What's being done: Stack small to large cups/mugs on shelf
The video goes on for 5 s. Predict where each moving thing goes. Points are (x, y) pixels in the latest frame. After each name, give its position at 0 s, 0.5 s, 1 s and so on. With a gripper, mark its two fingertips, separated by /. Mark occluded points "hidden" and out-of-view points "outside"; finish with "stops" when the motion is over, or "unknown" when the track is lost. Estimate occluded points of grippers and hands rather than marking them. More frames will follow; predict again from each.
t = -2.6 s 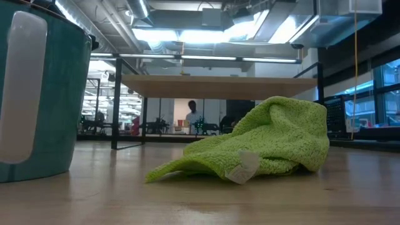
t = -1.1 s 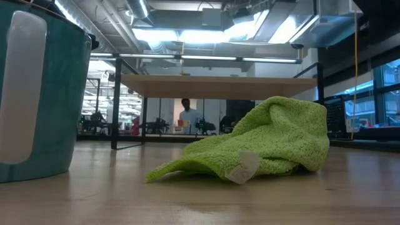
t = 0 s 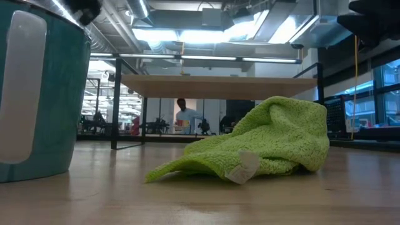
left gripper: outside outside outside (47, 41)/(70, 47) (33, 51)/(58, 58) (23, 66)/(48, 71) (18, 81)/(43, 85) (20, 94)/(38, 96) (24, 99)/(33, 100) (26, 97)/(31, 98) (30, 80)/(34, 81)

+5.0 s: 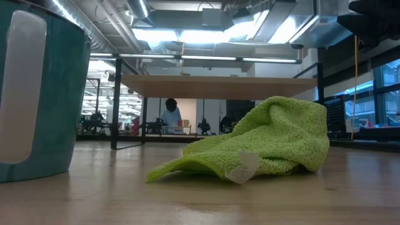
gray mug: hidden (72, 19) (149, 36) (161, 49) (170, 58) (168, 53) (168, 54) (165, 57) (161, 60) stops
left gripper: (30, 80)/(34, 81) (66, 3)/(71, 5) (146, 24)/(149, 26) (159, 38)/(162, 39) (169, 47)/(171, 49) (166, 43)/(169, 44) (166, 43)/(169, 45) (164, 47)/(167, 49) (161, 50)/(164, 52) (161, 50)/(167, 52) (162, 42)/(171, 46)

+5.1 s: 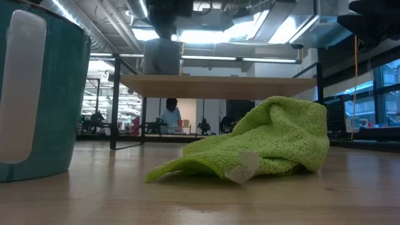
teal mug with white handle: (33, 92) (33, 92) (33, 92) (33, 92) (34, 92) (35, 92) (31, 93) (31, 93) (38, 94) (45, 96) (48, 96)
left gripper: (162, 39)/(171, 43) outside outside outside outside (23, 33)/(52, 42) (13, 40)/(44, 49) (6, 41)/(34, 50) (21, 48)/(47, 57) (35, 56)/(59, 64) (37, 59)/(60, 66)

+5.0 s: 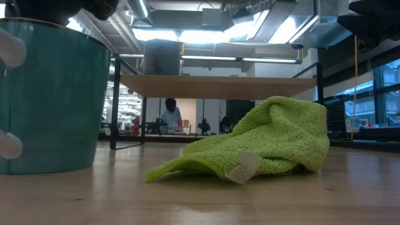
teal mug with white handle: (47, 96) (47, 96) (46, 96) (46, 96) (54, 91) (113, 38) (181, 8) (199, 13) (209, 21) (211, 35) (208, 42)
left gripper: (36, 59)/(60, 66) (16, 56)/(41, 63) (17, 55)/(41, 63) (34, 59)/(50, 65) (46, 62)/(52, 64) outside outside outside (194, 19)/(199, 16) (194, 32)/(198, 29) (192, 40)/(196, 37)

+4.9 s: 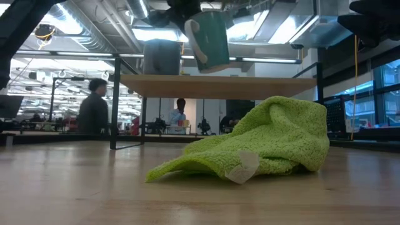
teal mug with white handle: (208, 42) (207, 43) (208, 48) (209, 52) (208, 52) (209, 54) (211, 54) (210, 54) (207, 54) stops
left gripper: (192, 39)/(196, 37) (191, 41)/(195, 38) (191, 43)/(196, 41) (192, 46)/(196, 43) (191, 46)/(197, 43) (191, 46)/(200, 43) (192, 48)/(202, 43) (191, 47)/(201, 42) (186, 29)/(194, 25) (181, 28)/(186, 25) (182, 36)/(186, 33)

